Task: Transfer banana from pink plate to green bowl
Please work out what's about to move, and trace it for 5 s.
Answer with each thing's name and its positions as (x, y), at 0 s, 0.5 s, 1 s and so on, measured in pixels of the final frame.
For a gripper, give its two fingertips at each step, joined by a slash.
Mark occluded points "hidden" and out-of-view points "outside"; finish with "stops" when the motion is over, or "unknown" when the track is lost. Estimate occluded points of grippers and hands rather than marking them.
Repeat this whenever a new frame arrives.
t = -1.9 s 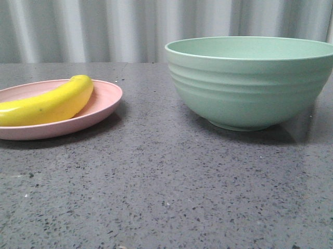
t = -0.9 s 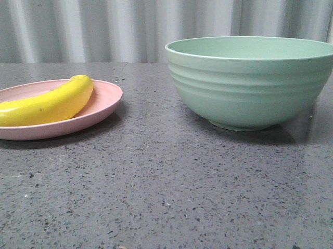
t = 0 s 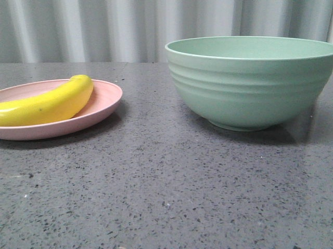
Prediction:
yellow banana: (44, 105) (44, 105) (44, 105) (44, 105) (44, 105) (44, 105) (44, 105) (44, 105) (40, 98) (51, 66) (88, 27)
left black gripper: outside outside outside outside outside outside outside (58, 106)/(27, 98) (61, 109)/(42, 98) (81, 75)/(63, 66) (125, 37)/(109, 27)

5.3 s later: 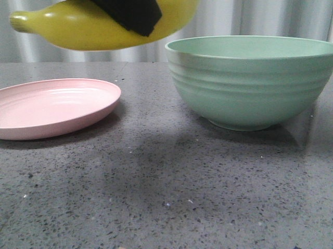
yellow banana: (108, 23) (104, 26) (100, 29) (109, 21) (119, 32) (206, 13) (241, 44) (244, 61) (249, 64) stops
left black gripper: (149, 33)/(134, 22) (146, 38)/(131, 25) (143, 42)/(128, 29) (155, 29)/(138, 18) outside outside outside outside outside outside outside
right black gripper: outside outside (190, 25)/(208, 0) (182, 34)/(182, 0) (172, 3)/(151, 1) outside outside outside outside outside outside

